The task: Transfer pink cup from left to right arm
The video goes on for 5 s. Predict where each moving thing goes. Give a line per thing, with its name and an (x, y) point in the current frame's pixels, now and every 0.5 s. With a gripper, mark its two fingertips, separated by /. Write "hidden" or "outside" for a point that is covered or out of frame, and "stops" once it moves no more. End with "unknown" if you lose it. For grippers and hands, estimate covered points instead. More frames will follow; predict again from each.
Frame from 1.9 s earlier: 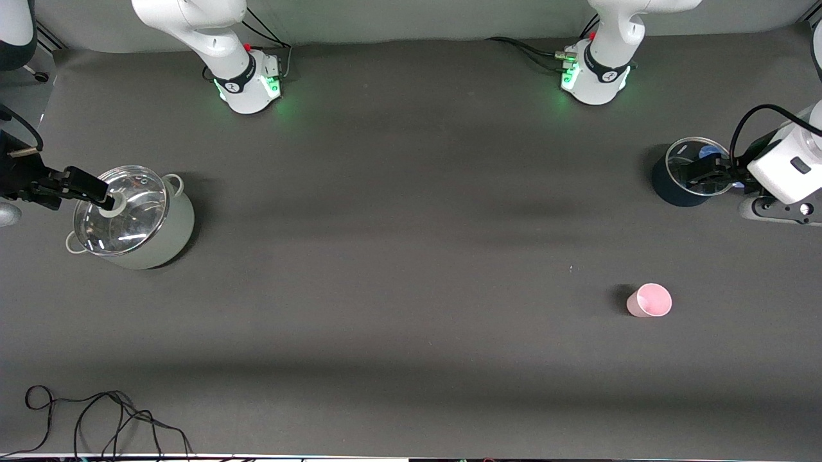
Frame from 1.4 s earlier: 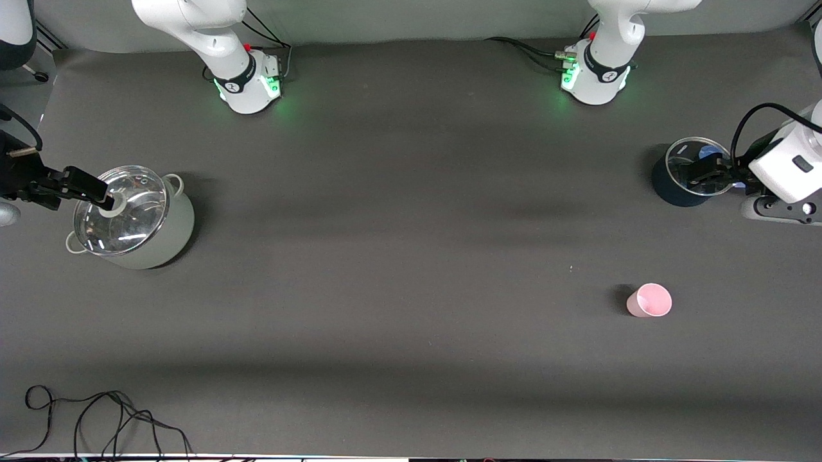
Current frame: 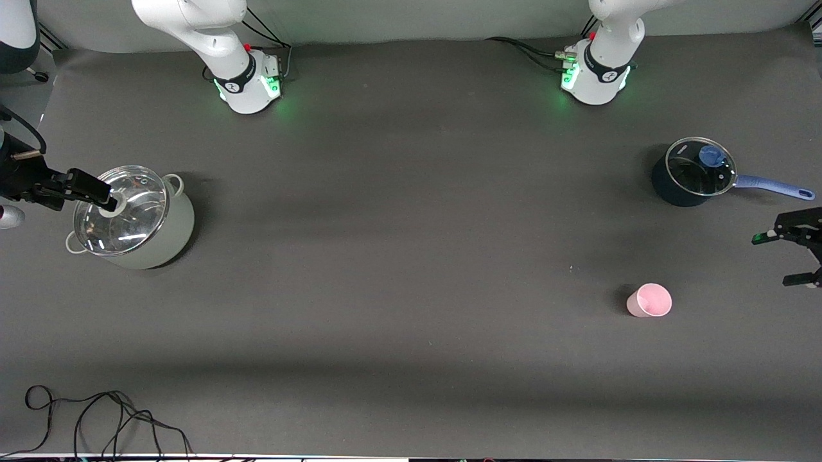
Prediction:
pink cup: (650, 300) (650, 300) (650, 300) (650, 300) (650, 300) (650, 300) (650, 300) (650, 300) (652, 305) (673, 316) (665, 315)
robot's left gripper: (753, 242)/(782, 280) (740, 268)/(759, 308) (707, 285)/(725, 322) (672, 283)/(690, 317) (660, 278)/(676, 311) (646, 282)/(662, 315) (636, 288)/(654, 321) (634, 292)/(649, 321) (635, 298)/(647, 320) (654, 307)/(668, 330) (644, 302)/(657, 329)

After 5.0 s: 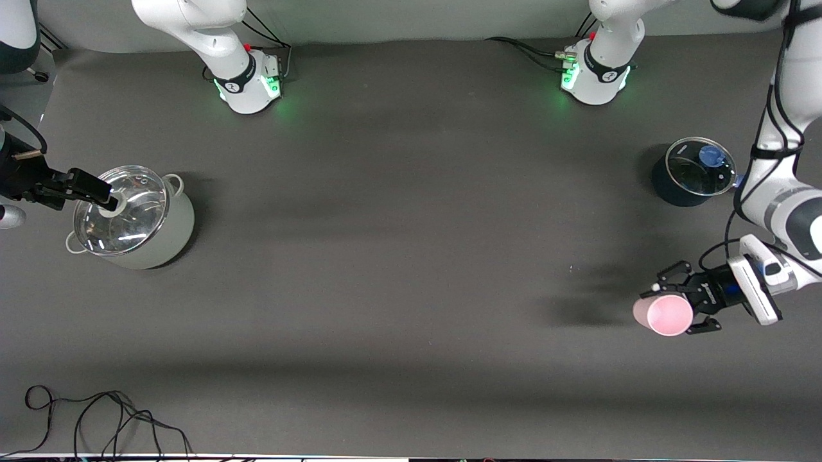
pink cup: (664, 314) (594, 288) (509, 245) (452, 208) (442, 202) (433, 196) (429, 195) (428, 194) (424, 193) (419, 196) (391, 219)
robot's left gripper: (641, 299)/(654, 326) (579, 272)/(591, 302) (491, 238)/(508, 270) (429, 197)/(446, 226) (421, 192)/(438, 220) (421, 192)/(439, 221) (420, 192)/(439, 221) (420, 193)/(439, 222) (415, 190)/(433, 219) (416, 191)/(434, 220) (423, 188)/(453, 231)
robot's right gripper: (65, 205)/(114, 206) (74, 210)/(121, 211) (132, 203)/(167, 214) (209, 181)/(233, 212) (320, 159)/(342, 194) (379, 147)/(403, 180) (401, 139)/(429, 170) (409, 158)/(430, 183) (418, 175)/(421, 179) (418, 176)/(421, 180) (387, 204)/(388, 205)

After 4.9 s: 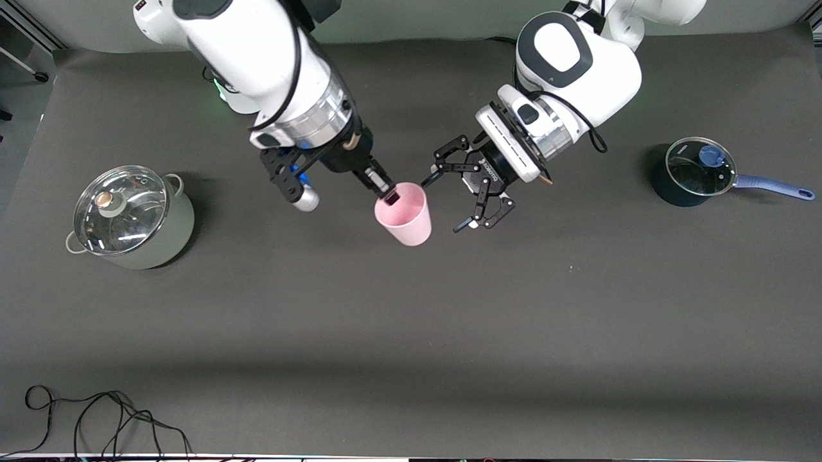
pink cup: (403, 213) (337, 244) (251, 270) (222, 280) (218, 284) (225, 285) stops
robot's left gripper: (423, 188)/(452, 230) (450, 210)/(484, 251) (492, 226)/(518, 265) (573, 188)/(593, 222) (634, 178)/(671, 203) (681, 182)/(730, 189) (693, 195)/(747, 197) stops
robot's right gripper: (392, 199)/(393, 201) (323, 232)/(325, 233) (227, 264)/(229, 264) (191, 275)/(192, 276) (205, 280)/(207, 280) (206, 279)/(215, 281) (203, 280)/(214, 282) (159, 273)/(187, 278) (89, 230)/(132, 236) (59, 210)/(106, 216) (64, 211)/(111, 217)

